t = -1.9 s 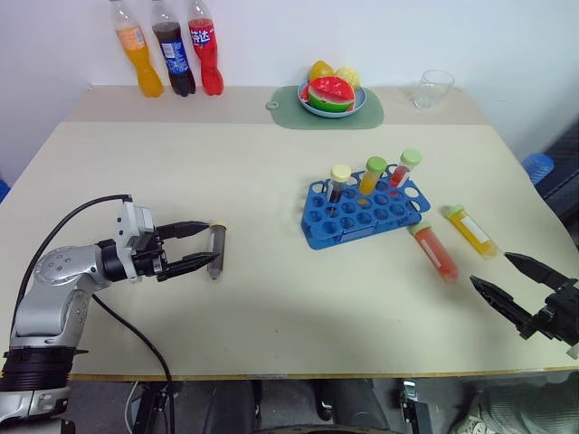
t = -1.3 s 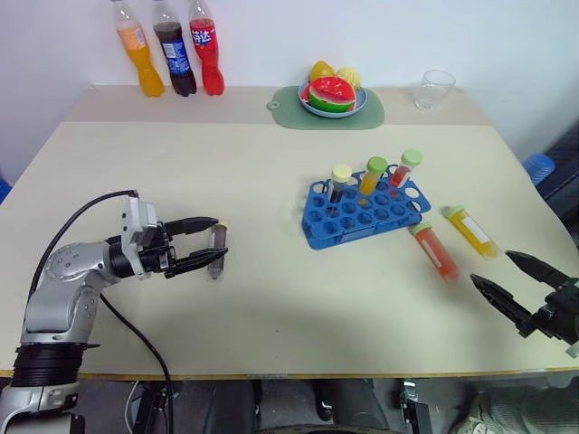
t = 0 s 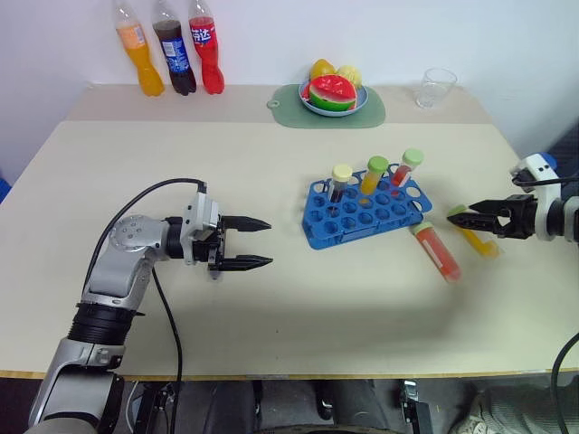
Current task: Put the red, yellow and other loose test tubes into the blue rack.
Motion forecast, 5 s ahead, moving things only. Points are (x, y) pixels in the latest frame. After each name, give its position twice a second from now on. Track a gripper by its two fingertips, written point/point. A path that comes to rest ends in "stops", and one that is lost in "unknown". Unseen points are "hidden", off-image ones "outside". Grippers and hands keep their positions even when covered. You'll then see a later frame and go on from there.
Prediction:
red test tube with green cap: (435, 251) (435, 251) (455, 246) (473, 243) (478, 242) (479, 242) (465, 220) (448, 193) (432, 165) (430, 176) (426, 172)
yellow test tube with green cap: (471, 231) (471, 231) (476, 229) (488, 225) (491, 224) (491, 224) (487, 225) (482, 227) (477, 228) (472, 230) (468, 231)
right gripper: (446, 218)/(469, 206) (423, 237)/(443, 226) (409, 243)/(430, 232) (418, 232)/(439, 220) (443, 231)/(469, 221) (453, 234)/(479, 225) (443, 213)/(468, 204) (429, 185)/(453, 177) (415, 157)/(438, 149) (420, 165)/(442, 164) (418, 161)/(439, 162)

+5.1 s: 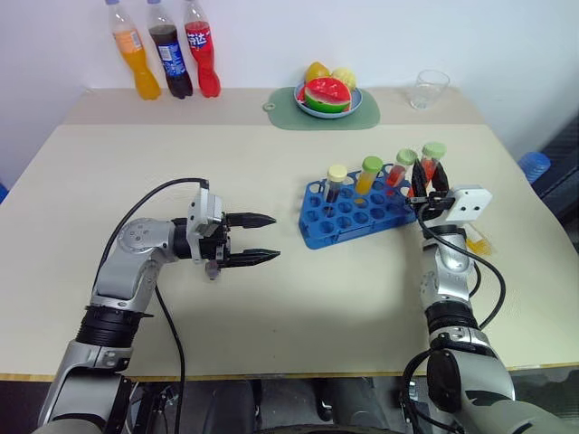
red test tube with green cap: (425, 171) (422, 175) (419, 186) (417, 197) stops
yellow test tube with green cap: (468, 231) (468, 231) (469, 231) (470, 231) (467, 230) (470, 230) (469, 230) (466, 230) (423, 215) (400, 183) (384, 185)
left gripper: (277, 221)/(280, 253) (276, 220)/(280, 252) (277, 220)/(281, 252) (278, 220)/(282, 251) (288, 222)/(291, 254) (289, 229)/(292, 262) (289, 236)/(291, 270) (289, 237)/(292, 272) (297, 230)/(298, 265) (299, 226)/(301, 259) (297, 222)/(298, 255)
right gripper: (417, 159)/(438, 161) (413, 164)/(434, 165) (402, 174)/(434, 171) (390, 184)/(433, 176) (436, 233)/(473, 212) (454, 216)/(485, 206) (445, 234)/(474, 222) (453, 235)/(473, 223) (412, 220)/(432, 210) (387, 183)/(410, 178) (372, 187)/(394, 184)

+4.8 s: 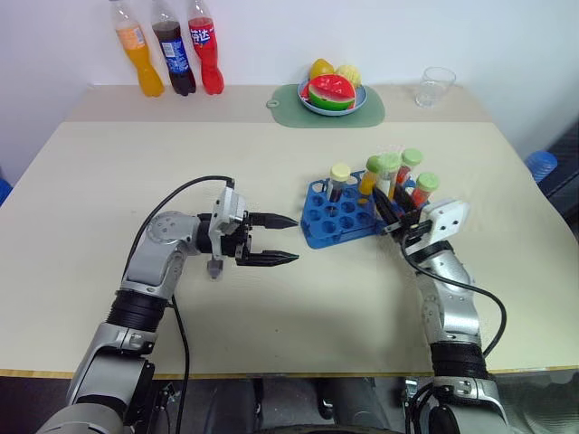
red test tube with green cap: (418, 196) (418, 196) (419, 197) (419, 197) (420, 197) (423, 198) (428, 199) stops
yellow test tube with green cap: (385, 184) (383, 187) (383, 193) (384, 199) (385, 204) (388, 205) (393, 206) stops
dark test tube with cream cap: (216, 250) (216, 250) (216, 250) (216, 250) (216, 250) (218, 248) (225, 247) (276, 209) (346, 172) (356, 197) (362, 197)
left gripper: (299, 223)/(299, 257) (294, 221)/(297, 253) (269, 219)/(272, 242) (244, 217)/(248, 230) (224, 217)/(228, 223) (219, 228)/(235, 234) (219, 233)/(240, 236) (276, 191)/(289, 199) (355, 147)/(363, 162) (366, 177)/(373, 192) (372, 180)/(377, 194)
right gripper: (373, 186)/(395, 183) (372, 187)/(393, 185) (373, 214)/(393, 197) (374, 241)/(394, 208) (373, 263)/(391, 217) (368, 263)/(382, 216) (370, 265)/(383, 218) (382, 265)/(405, 227) (402, 269)/(441, 246) (420, 290)/(466, 275) (421, 288)/(468, 272)

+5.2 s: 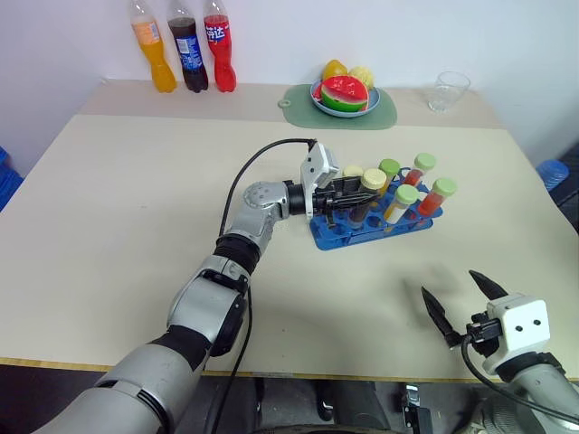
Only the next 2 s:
dark test tube with cream cap: (364, 197) (365, 214) (354, 213) stops
left gripper: (374, 181)/(379, 195) (372, 203)/(378, 217) (331, 165)/(343, 189) (265, 177)/(278, 202) (242, 201)/(253, 230)
right gripper: (422, 287)/(470, 270) (421, 283)/(468, 266) (419, 283)/(466, 266) (417, 279)/(461, 260) (419, 282)/(461, 260)

